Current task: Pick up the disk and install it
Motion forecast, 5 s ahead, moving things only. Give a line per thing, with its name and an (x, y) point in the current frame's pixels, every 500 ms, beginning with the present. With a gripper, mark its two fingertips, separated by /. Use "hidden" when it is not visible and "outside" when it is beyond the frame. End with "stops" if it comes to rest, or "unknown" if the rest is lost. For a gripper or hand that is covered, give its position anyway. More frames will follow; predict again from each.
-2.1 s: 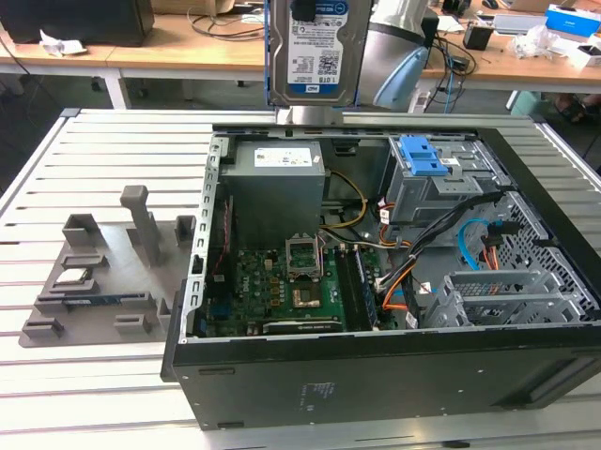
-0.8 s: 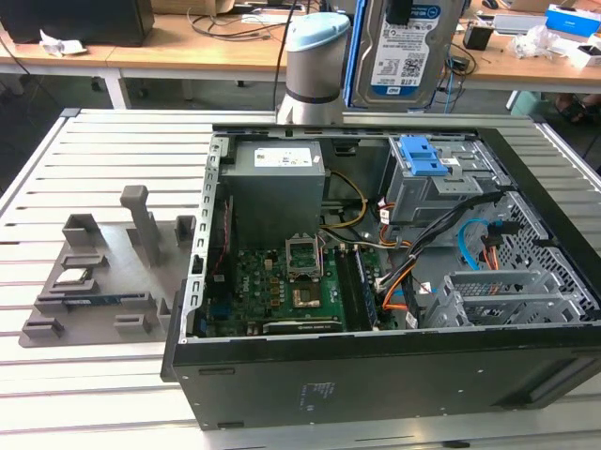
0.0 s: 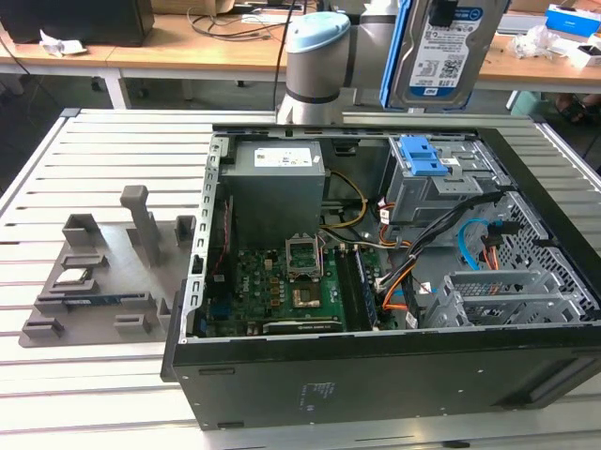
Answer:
hard disk in blue caddy: (447, 46) (458, 46) (462, 46) (464, 47) (469, 52) (475, 56) (480, 60) (485, 64) (490, 68) (495, 73) (500, 78)
black robot gripper: (440, 24)/(435, 13) (452, 25)/(446, 14) (458, 25)/(451, 14) (459, 26)/(453, 15) (465, 32)/(458, 20) (470, 37)/(463, 25) (475, 42)/(468, 30) (481, 48)/(474, 35) (486, 53)/(479, 40) (492, 59)/(484, 46) (498, 65)/(490, 51)

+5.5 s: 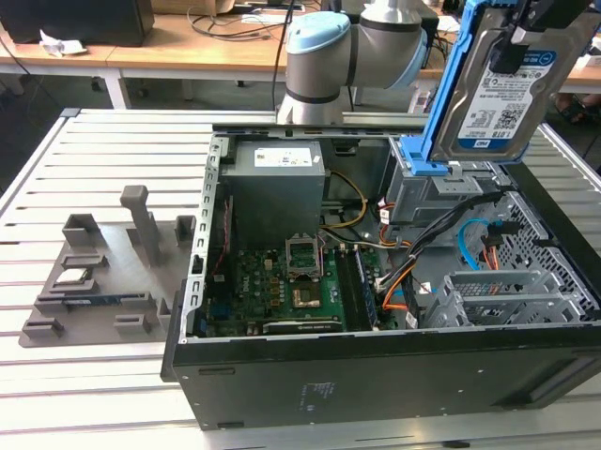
hard disk in blue caddy: (505, 82) (509, 86) (514, 91) (521, 98) (526, 103) (531, 109) (536, 116) (544, 125) (551, 132) (558, 139) (559, 141)
black robot gripper: (503, 70)/(495, 56) (507, 74)/(499, 60) (514, 81)/(505, 67) (521, 89)/(512, 74) (527, 95)/(518, 80) (533, 102)/(524, 87) (540, 110)/(530, 94) (549, 119)/(538, 102) (557, 128)/(546, 111) (565, 137)/(553, 119) (567, 140)/(556, 123)

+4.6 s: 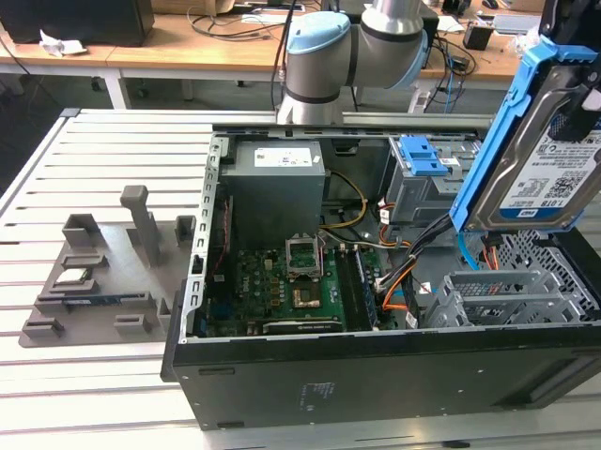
hard disk in blue caddy: (560, 141) (561, 142) (568, 145) (578, 149) (584, 152) (585, 154) (587, 156) (588, 157) (589, 159) (589, 162) (588, 164)
black robot gripper: (566, 139)/(555, 121) (568, 141)/(557, 123) (576, 145)/(564, 127) (586, 149)/(574, 132) (593, 153)/(580, 135) (595, 155)/(583, 137) (596, 157)/(584, 139) (597, 158)/(585, 141) (598, 160)/(586, 142) (598, 163)/(586, 145) (597, 166)/(584, 148)

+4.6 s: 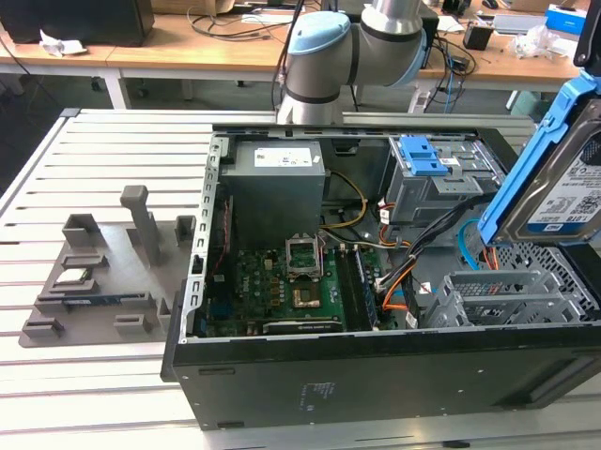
hard disk in blue caddy: (589, 162) (587, 165) (585, 169) (582, 173) (575, 184) (566, 188) (562, 192) (562, 196) (562, 201) (562, 206) (562, 211)
black robot gripper: (598, 163)/(586, 145) (596, 166)/(584, 149) (593, 171)/(581, 153) (590, 176)/(578, 158) (582, 188)/(571, 170) (573, 193)/(562, 175) (570, 197)/(559, 179) (570, 201)/(559, 183) (570, 206)/(559, 188) (570, 212)/(559, 194) (570, 218)/(559, 200)

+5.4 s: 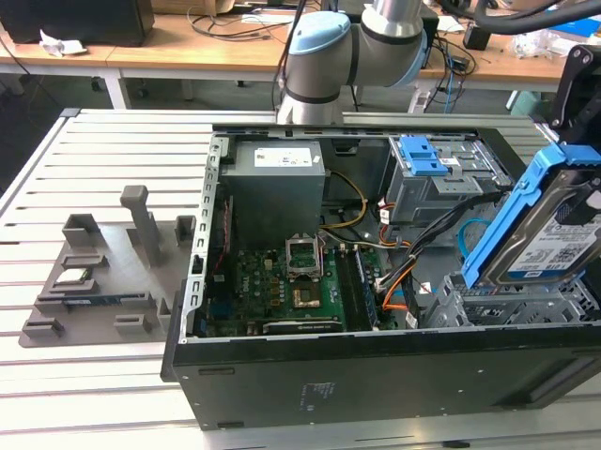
hard disk in blue caddy: (562, 216) (560, 218) (558, 221) (555, 223) (553, 226) (550, 226) (547, 225) (543, 229) (537, 236) (528, 246) (520, 257)
black robot gripper: (570, 222)/(559, 204) (568, 225)/(557, 207) (566, 227)/(555, 209) (564, 229)/(553, 211) (562, 232)/(551, 214) (558, 231)/(548, 213) (555, 230)/(544, 212) (551, 233)/(540, 216) (545, 240)/(535, 223) (538, 250)/(528, 233) (533, 256)/(522, 236)

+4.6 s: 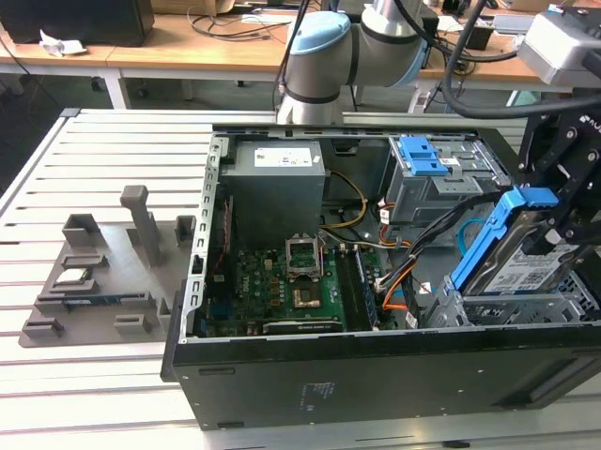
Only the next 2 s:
hard disk in blue caddy: (527, 247) (519, 260) (511, 272) (502, 285) (494, 297)
black robot gripper: (536, 252)/(527, 235) (532, 257)/(520, 236) (528, 262)/(514, 237) (524, 266)/(507, 238) (520, 271)/(500, 240)

